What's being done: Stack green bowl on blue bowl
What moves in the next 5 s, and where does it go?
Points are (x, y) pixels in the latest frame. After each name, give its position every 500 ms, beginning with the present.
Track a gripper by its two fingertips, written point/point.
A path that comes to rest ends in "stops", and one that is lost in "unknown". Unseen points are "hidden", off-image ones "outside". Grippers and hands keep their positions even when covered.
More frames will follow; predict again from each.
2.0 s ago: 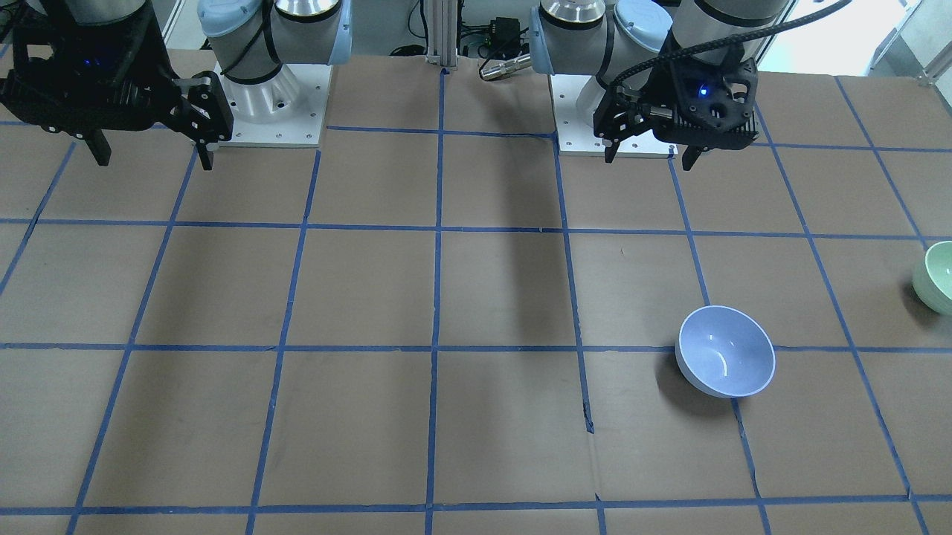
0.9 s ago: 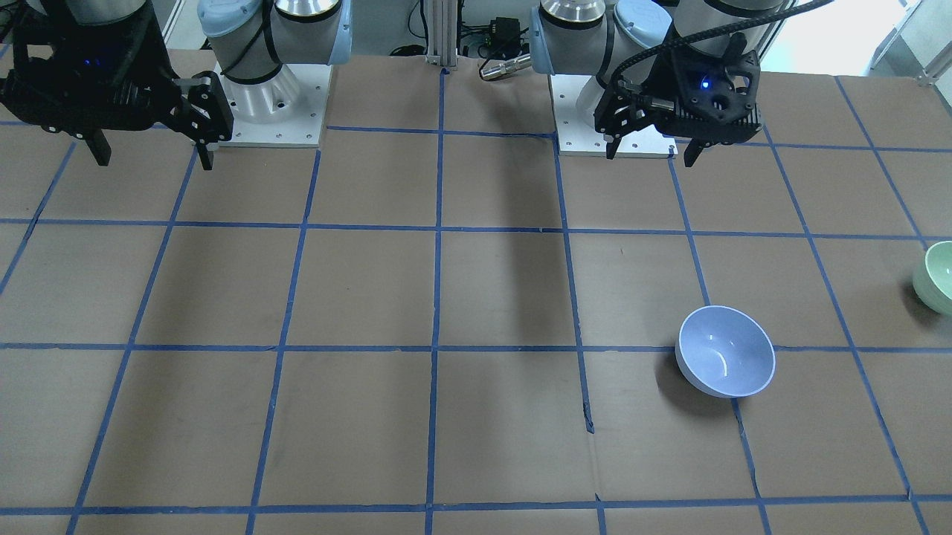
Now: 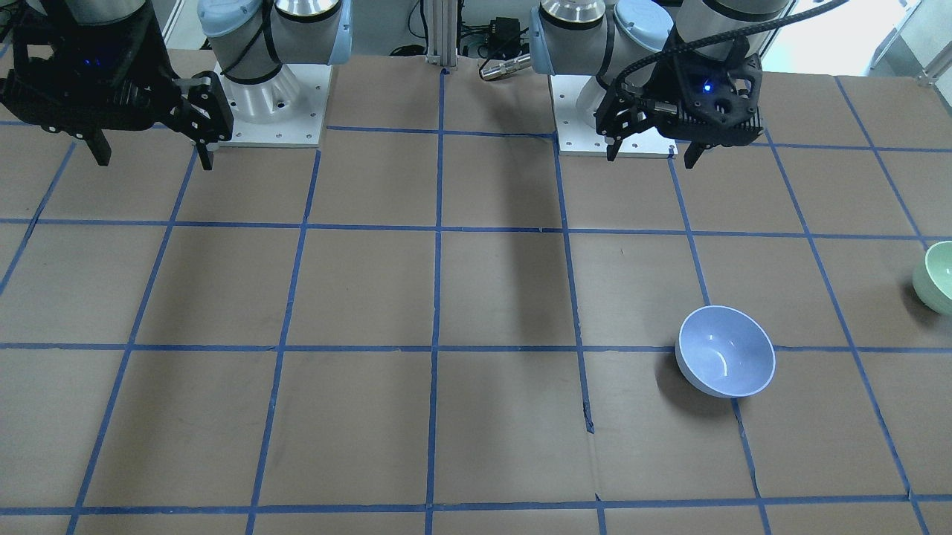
robot's left gripper: (682, 164)/(612, 157) (688, 164)/(617, 158) (707, 169)/(635, 160) (802, 182)/(731, 163) (899, 192)/(830, 165) outside/(907, 172) outside/(928, 173) outside/(938, 187) outside/(932, 209) outside/(926, 221) outside/(919, 226)

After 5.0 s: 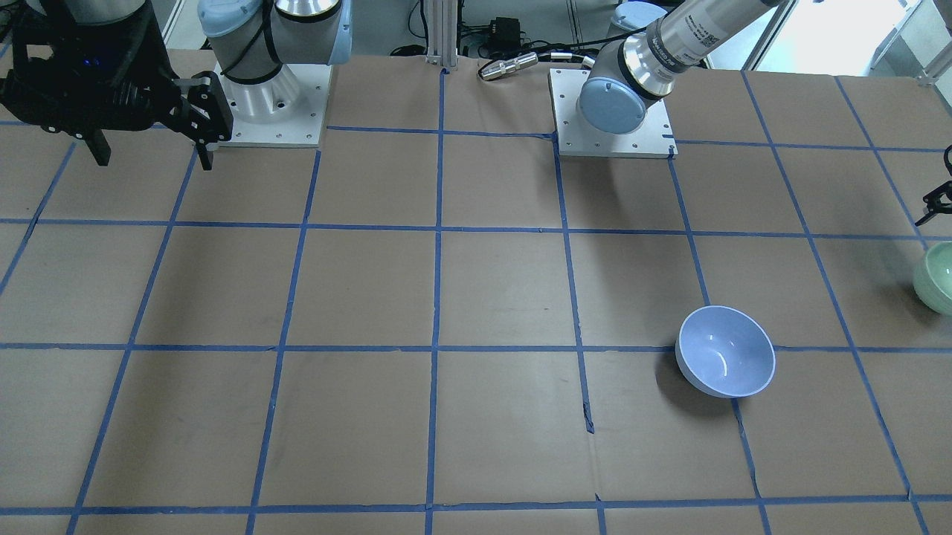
robot's left gripper: outside/(919, 226) (950, 267)/(916, 231) (947, 273)/(914, 237) (943, 274)/(912, 240) (931, 265)/(918, 251) (928, 259)/(924, 254) (929, 257)/(925, 253) (930, 256)/(926, 252) (939, 251)/(936, 248) (951, 252)/(949, 250) (951, 260)/(950, 257)

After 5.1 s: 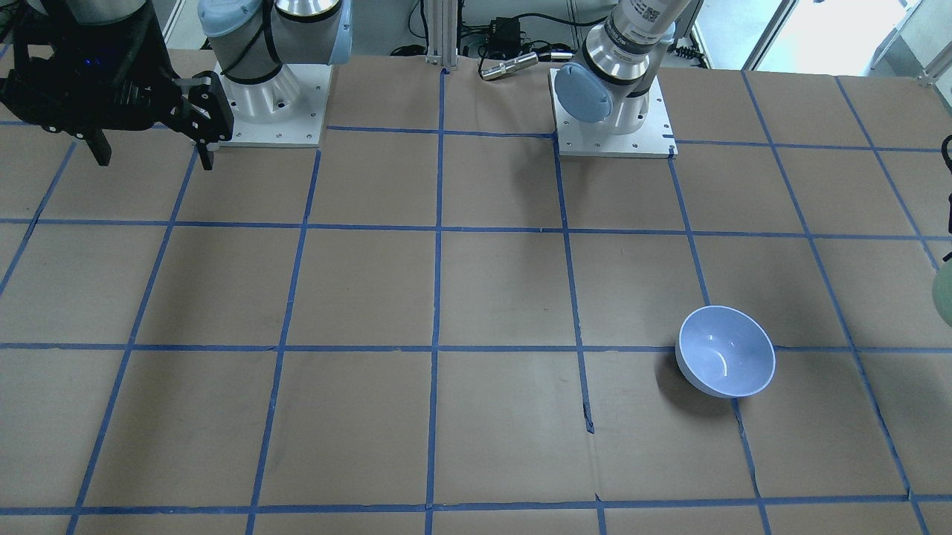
green bowl: (951, 293) (886, 321) (820, 349) (784, 351) (759, 344) (741, 344) (731, 349) stops
robot's left gripper: (947, 265)/(945, 262) (862, 293)/(860, 290) (775, 315)/(773, 313) (737, 312)/(734, 309) (721, 309)/(719, 306) (707, 305)/(705, 303) (713, 315)/(697, 296) (734, 318)/(691, 280) (727, 284)/(664, 258) (708, 217)/(638, 210) (680, 184)/(609, 179)

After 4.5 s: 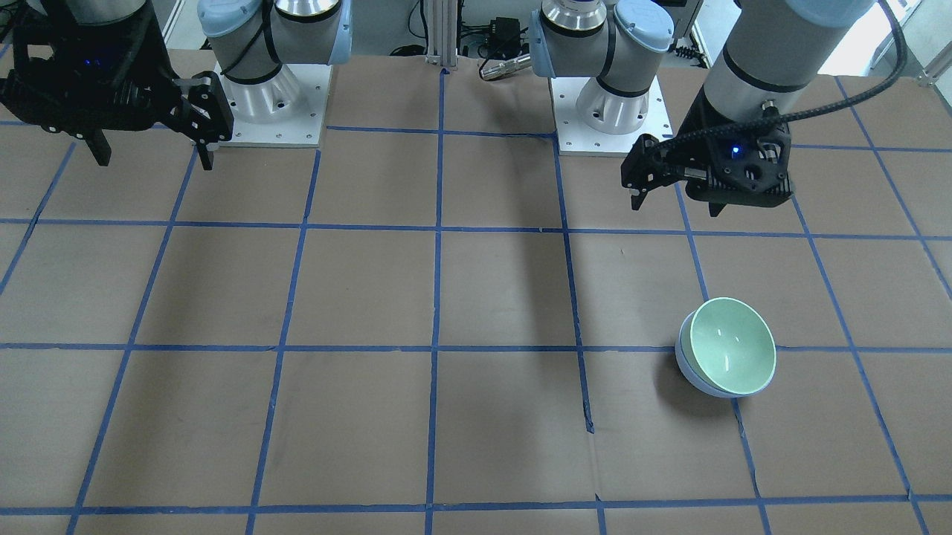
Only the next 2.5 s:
robot's left gripper: (706, 214)/(636, 207) (678, 183)/(607, 178) (675, 173)/(604, 168) stops

